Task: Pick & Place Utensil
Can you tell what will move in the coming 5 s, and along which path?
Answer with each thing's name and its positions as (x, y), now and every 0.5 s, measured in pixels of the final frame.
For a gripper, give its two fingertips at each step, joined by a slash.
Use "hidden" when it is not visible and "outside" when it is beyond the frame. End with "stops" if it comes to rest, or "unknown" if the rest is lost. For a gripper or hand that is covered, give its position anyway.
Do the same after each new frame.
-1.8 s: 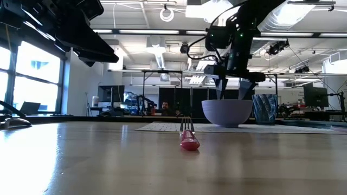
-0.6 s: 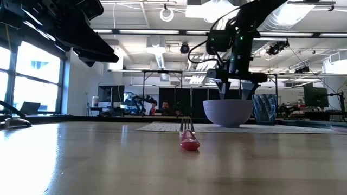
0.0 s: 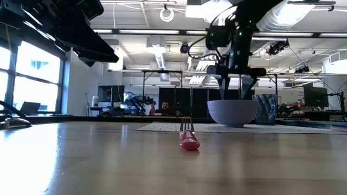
purple straw: (342, 129) (342, 129) (342, 129) (342, 129) (342, 129) (340, 129) (332, 130) (328, 131) (326, 131) stops
robot's right gripper: (224, 98)/(242, 98) (262, 75)/(284, 79) outside outside outside outside outside outside outside (320, 130)/(330, 131) (312, 136)/(319, 136)

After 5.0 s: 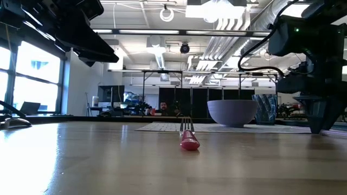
purple straw: (324, 131) (309, 101) (286, 72) (263, 59) (259, 66) (263, 74) (267, 83) (273, 81) (277, 81) stops
robot's right gripper: (312, 136)/(319, 136) (314, 120)/(314, 120) (258, 47)/(258, 47) (256, 31)/(256, 31) (261, 48)/(261, 48) (257, 66)/(260, 66) (267, 59)/(275, 58) (272, 35)/(282, 35) (233, 25)/(240, 29) (176, 31)/(177, 39) (163, 87)/(154, 94)

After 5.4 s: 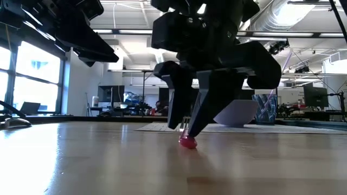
red-handled fork: (187, 135) (183, 135) (184, 135) (184, 136) (183, 135) (184, 134) (185, 112) (183, 58) (197, 57) (221, 91) (220, 99)
robot's right gripper: (192, 139)/(173, 131) (185, 137)/(173, 133) (192, 134)/(174, 130) (191, 143)/(175, 138) (184, 142)/(178, 139) (181, 141)/(179, 139) (176, 136)/(176, 135) (180, 60)/(181, 60) (197, 57)/(199, 57) (216, 88)/(218, 89) (216, 101)/(219, 101)

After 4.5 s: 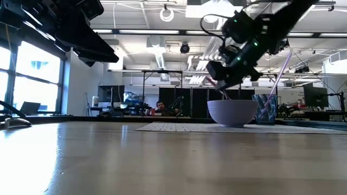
red-handled fork: (221, 91) (220, 99) (220, 106) (220, 106) (220, 106) (216, 106) stops
robot's left gripper: (118, 59)/(113, 52) (117, 59)/(113, 52) (117, 59)/(113, 52) (118, 59)/(113, 52) (118, 59)/(113, 52) (123, 45)/(119, 36) (112, 35)/(105, 20) outside outside outside/(9, 100) outside
robot's right gripper: (216, 88)/(218, 89) (216, 101)/(219, 101) (212, 85)/(218, 86) (215, 69)/(218, 73) (261, 112)/(265, 111) (247, 106)/(252, 106) (244, 99)/(249, 101) (231, 50)/(233, 57) (242, 38)/(244, 46) (241, 49)/(243, 58) (238, 53)/(240, 61)

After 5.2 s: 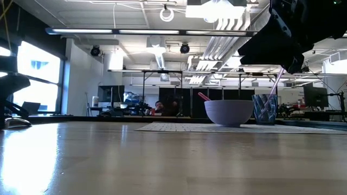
yellow-handled spoon: (10, 123) (17, 123) (74, 130) (130, 137) (175, 142) (176, 142) (178, 141) (179, 142) (182, 132) (195, 128) (187, 56)
robot's left gripper: outside outside (68, 60)/(69, 59) (99, 25)/(99, 25) (98, 51)/(98, 51) (82, 54)/(83, 54) (85, 52)/(85, 52) (91, 41)/(91, 41) (90, 41)/(90, 41) (75, 64)/(75, 64) (85, 60)/(85, 60)
robot's right gripper: (238, 53)/(240, 61) (239, 53)/(240, 61) (224, 34)/(223, 46) (172, 36)/(175, 54) (177, 44)/(174, 59) (161, 140)/(159, 133) (186, 157)/(180, 151) (182, 157)/(180, 154) (176, 132)/(174, 130) (183, 129)/(183, 126) (171, 50)/(172, 53)

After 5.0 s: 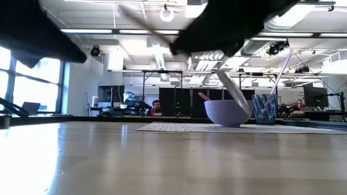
yellow-handled spoon: (187, 56) (213, 8) hidden hidden hidden hidden hidden (193, 19) (190, 23) (202, 28) (213, 33)
robot's left gripper: (85, 60)/(85, 60) (142, 21)/outside (213, 22)/outside (231, 6)/outside outside outside (219, 5)/(219, 3) (201, 52)/(202, 51) (197, 59)/(197, 59) (197, 59)/(198, 57) (145, 55)/(147, 48)
robot's right gripper: (171, 50)/(172, 53) outside outside outside outside outside outside outside outside outside outside

